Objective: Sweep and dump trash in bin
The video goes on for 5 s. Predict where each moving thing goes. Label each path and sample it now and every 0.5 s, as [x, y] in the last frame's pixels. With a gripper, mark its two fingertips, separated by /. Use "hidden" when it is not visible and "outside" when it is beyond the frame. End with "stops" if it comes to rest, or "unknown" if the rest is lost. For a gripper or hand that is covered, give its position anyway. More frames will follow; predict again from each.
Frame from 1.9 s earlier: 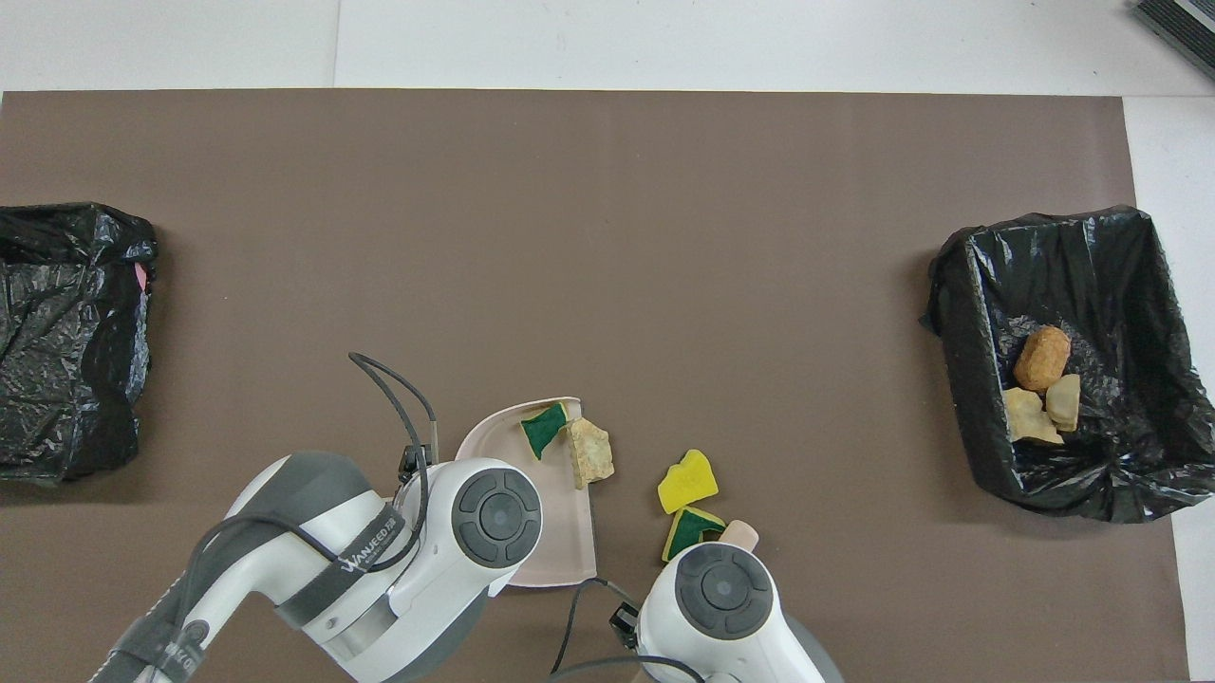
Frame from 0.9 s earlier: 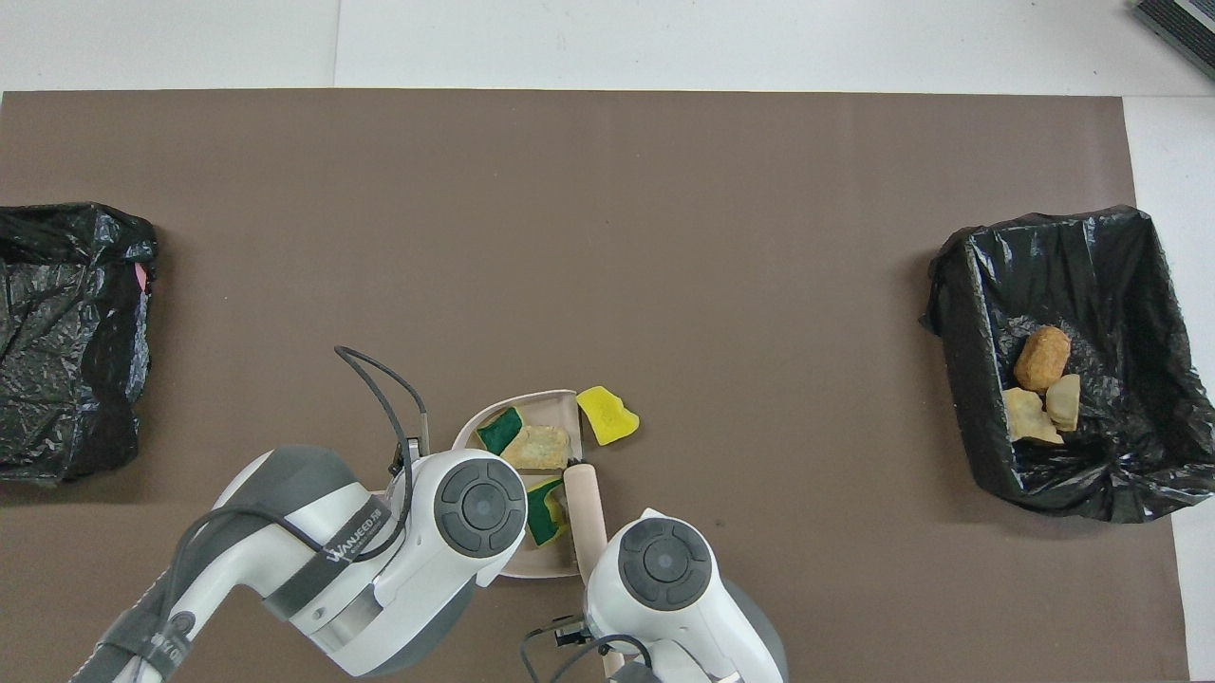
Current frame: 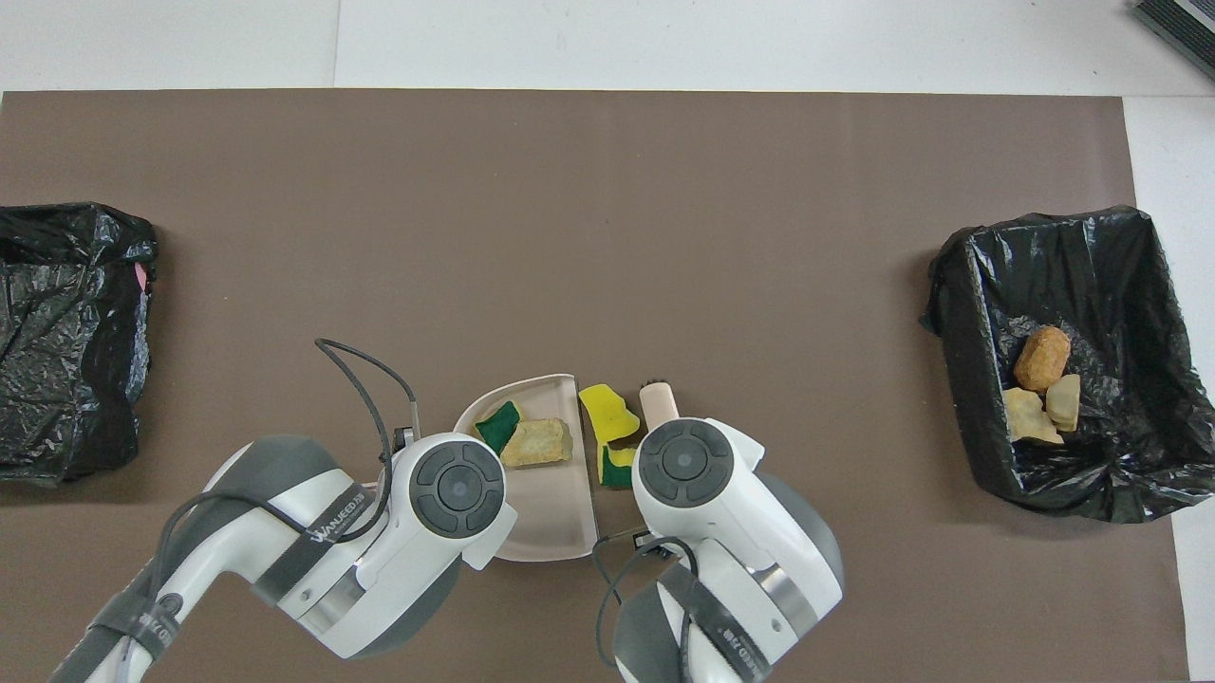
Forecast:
beige dustpan: [501, 476] [499, 472] [499, 472] [495, 469] [464, 441] [345, 373] [98, 312] [0, 310] [0, 314] [0, 319] hidden
beige hand brush: [674, 491] [652, 475] [594, 504] [594, 508] hidden hidden [563, 550] [543, 574] stops
small green-topped sponge piece: [497, 427] [492, 429] [490, 437] [492, 429] [465, 396] [351, 330] [152, 275] hidden hidden hidden hidden
tan bread-like scrap: [537, 442] [525, 451] [500, 479] [495, 475] [460, 445] [347, 384] [154, 332] hidden hidden [0, 337] [0, 341]
yellow sponge piece: [607, 414] [586, 428] [534, 471] [530, 467] [510, 435] [401, 370] [150, 311] [14, 323] [6, 345] [32, 341] [40, 341]
green and yellow sponge piece: [621, 463] [602, 472] [542, 513] [535, 515] [506, 488] [398, 426] [154, 369] hidden hidden [5, 415] [23, 414]
robot's left gripper: [406, 500]/[404, 474] [406, 499]/[402, 474] [406, 499]/[402, 474] [391, 487]/[389, 462] [373, 471]/[371, 445] [244, 401]/[239, 373] outside outside outside outside outside
robot's right gripper: [707, 540]/[687, 545] [691, 511]/[672, 516] [594, 563]/[574, 568] [613, 569]/[593, 571] [618, 574]/[598, 572] [621, 571]/[601, 570] [571, 609]/[551, 610] [562, 631]/[539, 633] [589, 601]/[513, 605] [675, 472]/[595, 482] [818, 349]/[734, 372]

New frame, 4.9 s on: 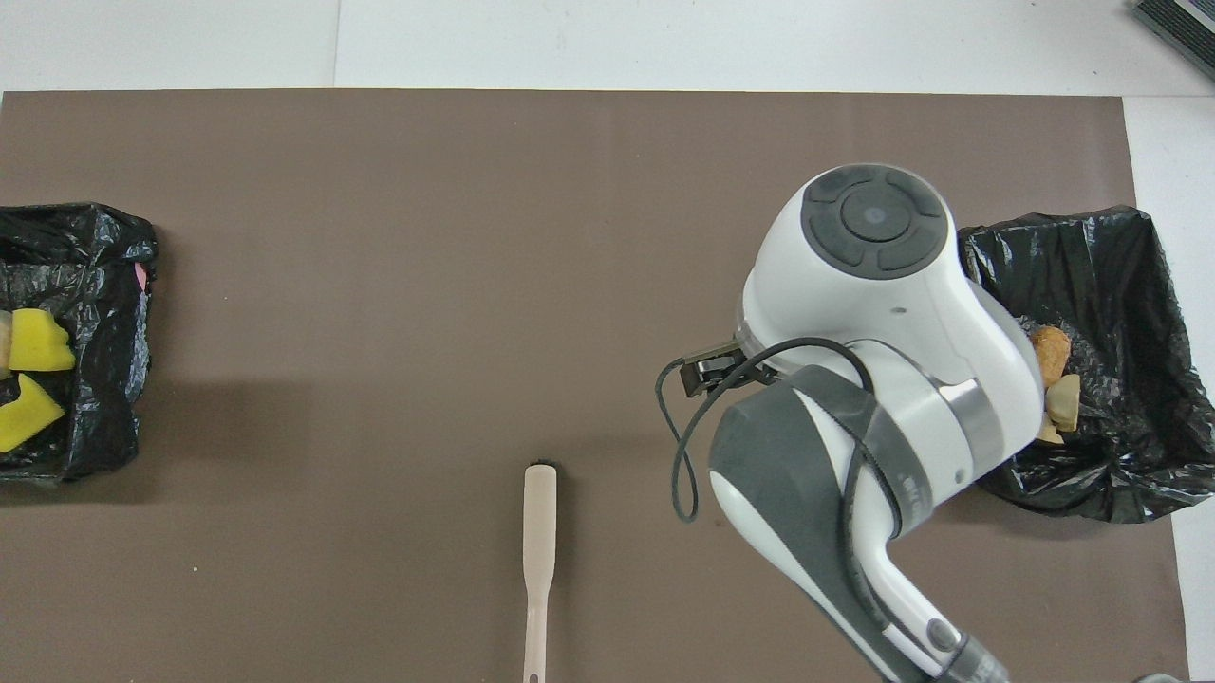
beige dustpan: hidden hidden hidden [34, 300] [178, 296] [363, 283] [472, 276] [533, 270] [544, 288] stops
robot's left gripper: outside outside outside outside [36, 352]/[20, 323] [322, 379]/[295, 365] [471, 346]/[443, 343] [546, 348]/[521, 348] [557, 368]/[532, 368] [578, 352]/[509, 352] [440, 301]/[351, 309]
robot's right gripper: [791, 366]/[708, 388] [945, 298]/[859, 321] [1079, 260]/[980, 270] [1159, 277]/[1057, 274] [1183, 313]/[1074, 310] [1160, 330]/[1057, 327] stops

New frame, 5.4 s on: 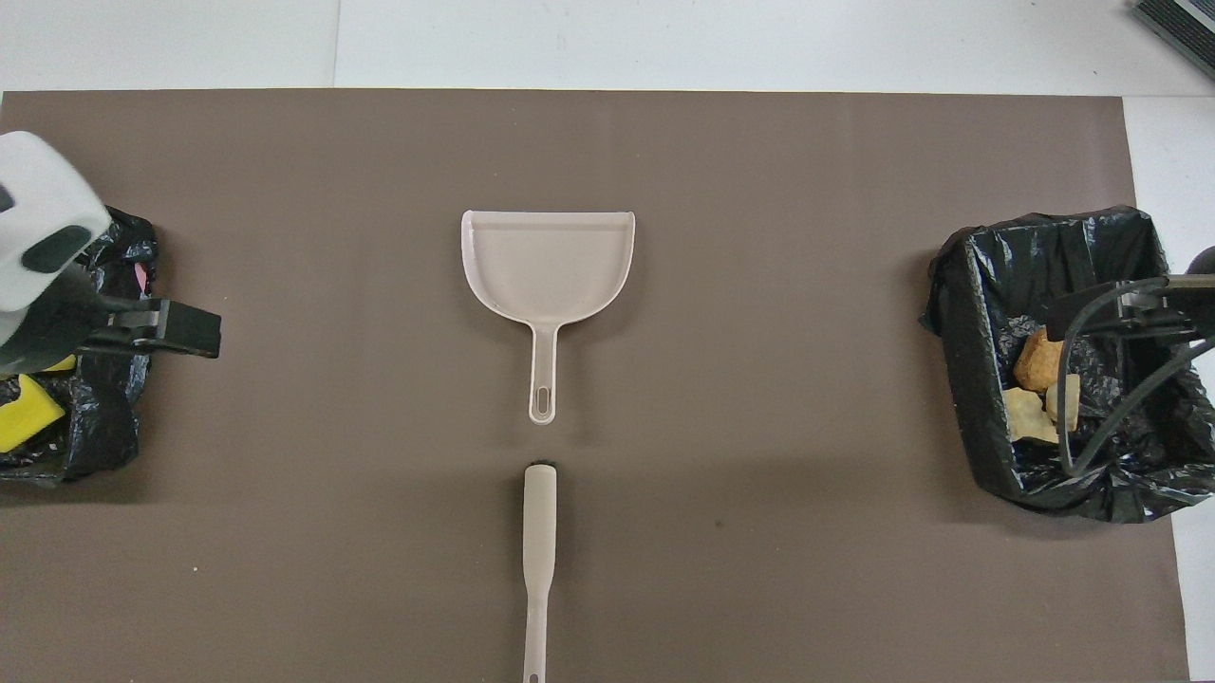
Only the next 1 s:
robot's left gripper: [210, 343]/[98, 342] [126, 390]/[9, 376] [113, 367]/outside

